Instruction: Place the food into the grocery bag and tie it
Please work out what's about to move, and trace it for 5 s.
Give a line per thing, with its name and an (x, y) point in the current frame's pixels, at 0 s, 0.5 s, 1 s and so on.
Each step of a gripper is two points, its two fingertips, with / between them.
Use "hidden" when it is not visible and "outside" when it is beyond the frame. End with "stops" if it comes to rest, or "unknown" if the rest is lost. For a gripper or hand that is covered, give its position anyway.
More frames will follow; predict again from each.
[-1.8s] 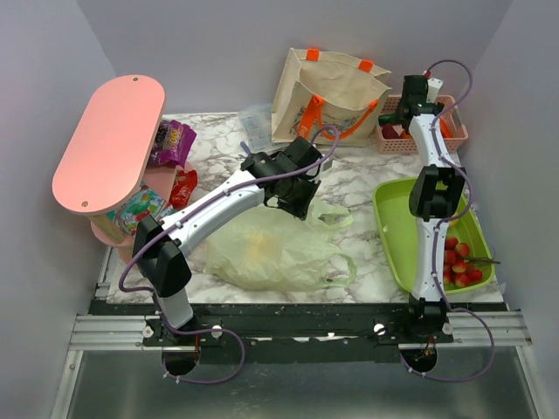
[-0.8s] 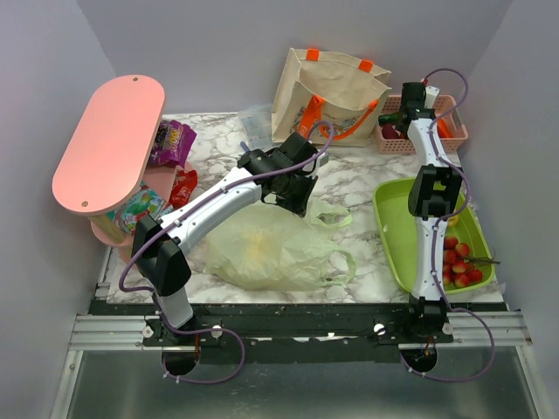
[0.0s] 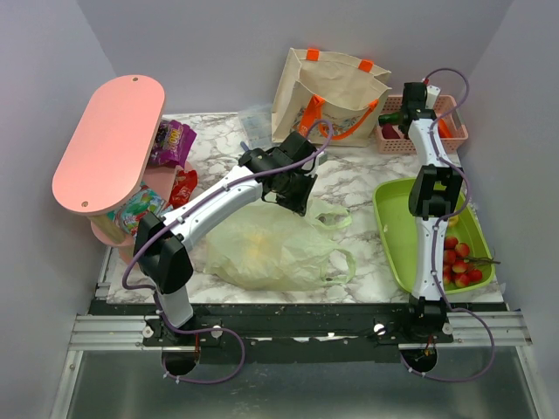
small orange pumpkin: (412, 133) (412, 133) (414, 133) (415, 133) (414, 133) (413, 133) (409, 132) (403, 130) (399, 132) (387, 161) (365, 213)
robot's left gripper: (304, 213)/(304, 213) (304, 212)/(304, 212) (304, 213)/(304, 214) (303, 214)/(304, 214) (303, 213)/(303, 214) (302, 213)/(303, 213) (302, 213)/(302, 213) (299, 208)/(300, 208) (295, 211)/(296, 211) (291, 215)/(291, 215) (291, 210)/(291, 210)
robot's right gripper: (412, 132)/(414, 133) (408, 130)/(420, 134) (416, 130)/(426, 133) (421, 126)/(429, 129) (415, 124)/(427, 129) (418, 127)/(421, 129) (419, 127)/(419, 127) (408, 119)/(408, 119) (410, 116)/(410, 116) (400, 146)/(400, 146) (382, 203)/(382, 203)

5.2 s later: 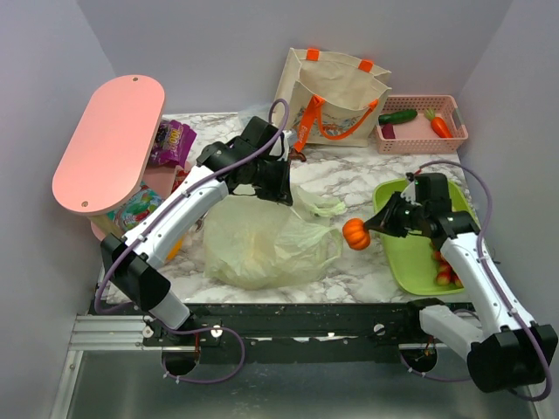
light green plastic grocery bag: (270, 237) (269, 237) (270, 237) (270, 237) (270, 237) (270, 237) (278, 236) (281, 234) (280, 233) (282, 224) (285, 215)
small orange pumpkin: (356, 234) (343, 230) (338, 226) (321, 235) hidden hidden hidden hidden hidden (305, 235) (302, 234)
robot's left gripper: (292, 203)/(292, 203) (290, 206)/(290, 206) (289, 206)/(289, 206) (291, 205)/(292, 205) (292, 205)/(292, 205) (291, 204)/(291, 205) (259, 207)/(285, 209) (240, 278)/(252, 277) (266, 292)/(274, 291) (263, 262)/(269, 262) (247, 211)/(253, 213)
robot's right gripper: (367, 225)/(367, 225) (354, 221)/(355, 222) (346, 215)/(347, 216) (327, 227)/(327, 227) (313, 222)/(326, 237) (328, 215)/(349, 220) (336, 212)/(361, 213) (334, 205)/(361, 207) (335, 201)/(363, 204) (335, 201)/(363, 204) (330, 201)/(356, 203)

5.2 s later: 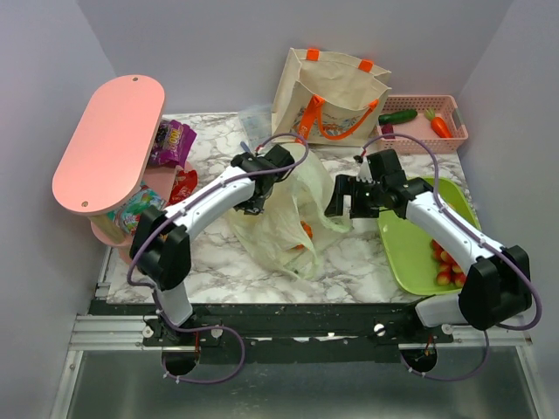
light green plastic grocery bag: (286, 212) (283, 213) (280, 212) (279, 208) (279, 207) (279, 206) (279, 205) (279, 204) (279, 202) (278, 201) (283, 199)
robot's left gripper: (238, 210)/(245, 212) (241, 222)/(264, 229) (270, 264)/(291, 272) (305, 285)/(324, 295) (296, 289)/(317, 303) (297, 298)/(310, 307) (312, 297)/(312, 297) (307, 284)/(307, 285) (299, 286)/(299, 286) (298, 275)/(298, 275) (288, 253)/(288, 253)
robot's right gripper: (326, 213)/(350, 215) (322, 230)/(340, 232) (331, 225)/(354, 228) (331, 231)/(352, 234) (330, 235)/(352, 239) (331, 235)/(354, 239) (335, 233)/(361, 237) (328, 236)/(351, 240) (322, 243)/(339, 245) (322, 251)/(323, 251) (312, 212)/(312, 212)

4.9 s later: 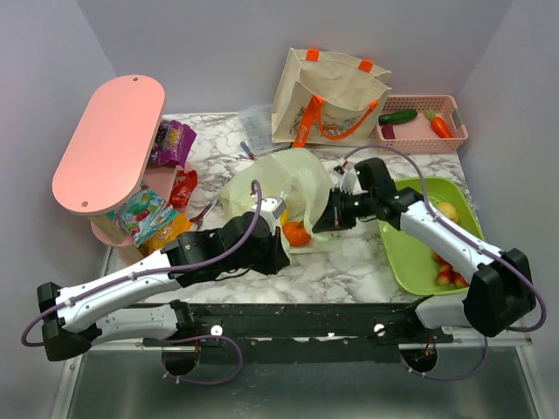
light green plastic grocery bag: (278, 200) (288, 201) (293, 216) (291, 235) (284, 250) (285, 245) (284, 240) (290, 232) (312, 223) (311, 230) (311, 233)
small orange pumpkin: (297, 233) (301, 214) hidden hidden hidden hidden (311, 253) (310, 249) (330, 242) (328, 244) (326, 245)
yellow banana bunch: (271, 212) (275, 214) hidden hidden hidden hidden hidden hidden (317, 232) (312, 235) (309, 238)
robot's left gripper: (289, 262)/(289, 262) (281, 224)/(282, 224) (259, 169)/(260, 169) (270, 191)/(270, 191) (267, 184)/(267, 184) (265, 179)/(265, 179) (265, 177)/(265, 177) (281, 177)/(282, 177) (297, 184)/(298, 184) (290, 201)/(293, 205) (276, 207)/(282, 213)
robot's right gripper: (314, 230)/(315, 230) (313, 175)/(313, 175) (328, 119)/(329, 119) (329, 145)/(351, 151) (342, 195)/(363, 189) (340, 228)/(350, 214) (345, 230)/(346, 227) (336, 184)/(336, 184) (329, 187)/(329, 187) (323, 211)/(323, 210) (317, 219)/(317, 218)

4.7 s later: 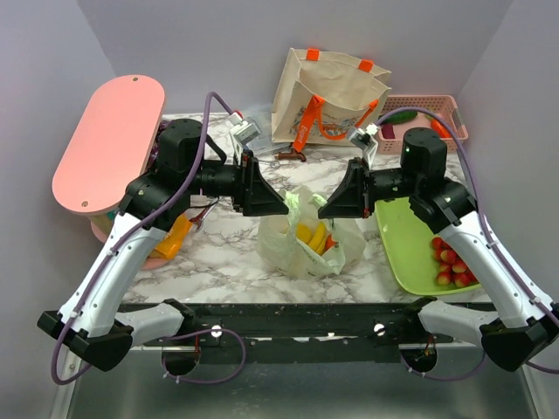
robot's left gripper: (285, 202)/(289, 208) (267, 221)/(271, 226) (278, 220)/(283, 227) (282, 208)/(289, 221) (286, 207)/(291, 220) (297, 210)/(300, 222) (302, 208)/(306, 225) (302, 201)/(307, 221) (306, 202)/(310, 220) (312, 211)/(312, 214) (311, 215)/(311, 215)
robot's right gripper: (318, 213)/(318, 213) (316, 224)/(316, 223) (311, 226)/(311, 226) (310, 224)/(310, 223) (310, 222)/(309, 222) (308, 221)/(308, 221) (308, 224)/(307, 223) (311, 227)/(311, 227) (311, 227)/(310, 227) (311, 227)/(310, 227) (315, 229)/(302, 218)

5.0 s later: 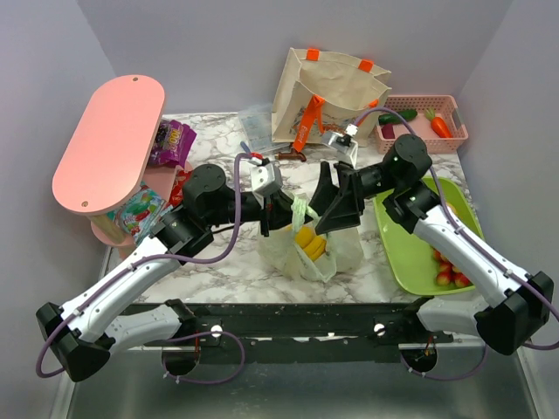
yellow banana bunch: (307, 242) (307, 242) (307, 243) (307, 243) (306, 243) (306, 243) (305, 243) (303, 243) (300, 244) (286, 248) (282, 250)
robot's left gripper: (311, 215)/(311, 215) (307, 217)/(307, 217) (307, 216)/(307, 217) (307, 217)/(307, 217) (306, 216)/(306, 217) (309, 215)/(309, 216) (312, 213)/(312, 213) (316, 207)/(316, 208) (316, 207)/(316, 207) (317, 205)/(317, 206) (313, 201)/(313, 201)
robot's right gripper: (315, 229)/(302, 218) (312, 224)/(309, 209) (315, 213)/(317, 202) (317, 211)/(321, 200) (314, 235)/(314, 230) (310, 235)/(308, 230) (304, 234)/(301, 229) (299, 241)/(296, 233) (294, 238)/(292, 224) (280, 232)/(283, 218) (275, 226)/(276, 223)

